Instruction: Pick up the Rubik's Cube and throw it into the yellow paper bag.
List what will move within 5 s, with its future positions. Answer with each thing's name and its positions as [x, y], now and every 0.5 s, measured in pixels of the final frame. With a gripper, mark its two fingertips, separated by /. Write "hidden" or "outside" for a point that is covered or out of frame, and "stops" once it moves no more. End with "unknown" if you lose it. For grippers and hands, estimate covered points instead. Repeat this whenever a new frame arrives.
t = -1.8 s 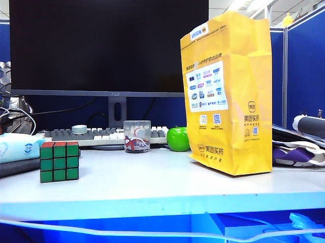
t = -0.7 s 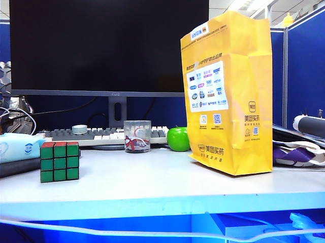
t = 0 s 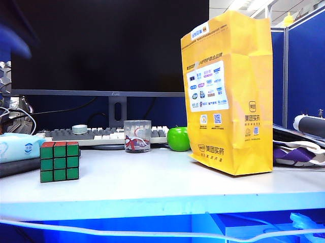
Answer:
Rubik's Cube: [59, 162] [59, 162] [59, 162] [59, 162] [59, 162] [59, 162] [61, 163] [81, 143] [119, 92] [145, 24] [168, 0]
robot's left gripper: [28, 51]/[37, 42] [29, 95]/[35, 104] [37, 131]/[33, 145] [47, 128]/[43, 142] [53, 140]/[50, 156] [67, 143]/[70, 154] [64, 148]/[65, 157] [67, 155]/[70, 160] [115, 91]/[123, 87] outside outside
robot's right gripper: outside [324, 56]/[324, 56] [316, 52]/[316, 52] [295, 42]/[295, 42] [276, 102]/[276, 102] [250, 114]/[250, 114] [239, 104]/[239, 104] [238, 103]/[238, 103] [238, 103]/[238, 103] [228, 51]/[228, 51] outside

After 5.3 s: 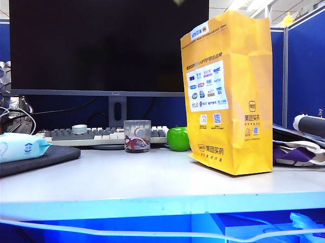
Rubik's Cube: [179, 0] [204, 0] [205, 13] hidden hidden hidden hidden hidden hidden hidden hidden
yellow paper bag: [229, 93] [229, 93] [228, 93] [222, 97] stops
robot's left gripper: outside outside [202, 7]/outside [201, 11]/outside outside outside outside outside outside outside outside

